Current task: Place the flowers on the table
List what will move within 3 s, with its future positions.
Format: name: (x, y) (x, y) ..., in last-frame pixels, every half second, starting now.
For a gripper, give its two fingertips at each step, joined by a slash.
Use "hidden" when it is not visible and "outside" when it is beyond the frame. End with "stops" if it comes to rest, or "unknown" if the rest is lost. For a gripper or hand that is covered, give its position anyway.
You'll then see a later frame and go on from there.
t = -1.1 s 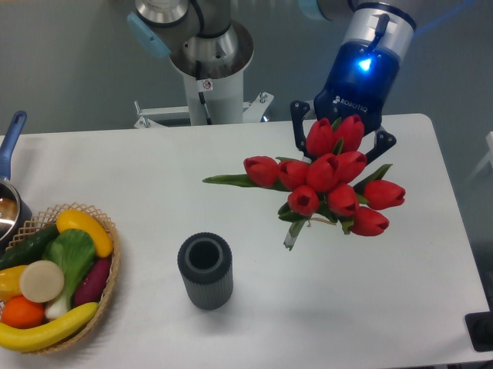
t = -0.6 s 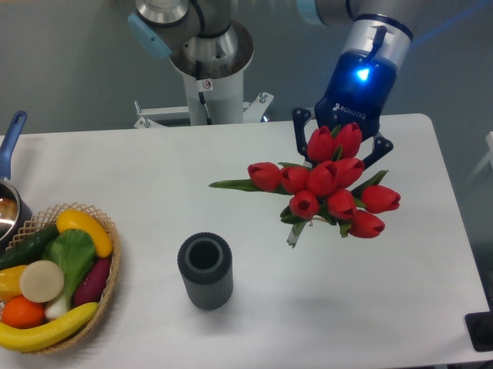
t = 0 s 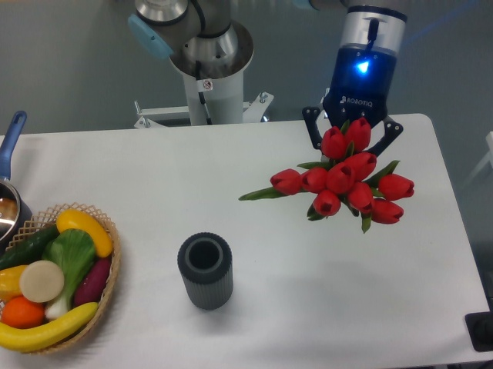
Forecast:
red tulip bouquet: (343, 177) (337, 188) (327, 209) (322, 231) (318, 241) stops
gripper: (351, 185)/(331, 181) (351, 181)/(334, 179) (340, 197)/(327, 192) (336, 222)/(323, 216) (350, 235)/(318, 219) (381, 231)/(335, 216) (410, 181)/(363, 162)

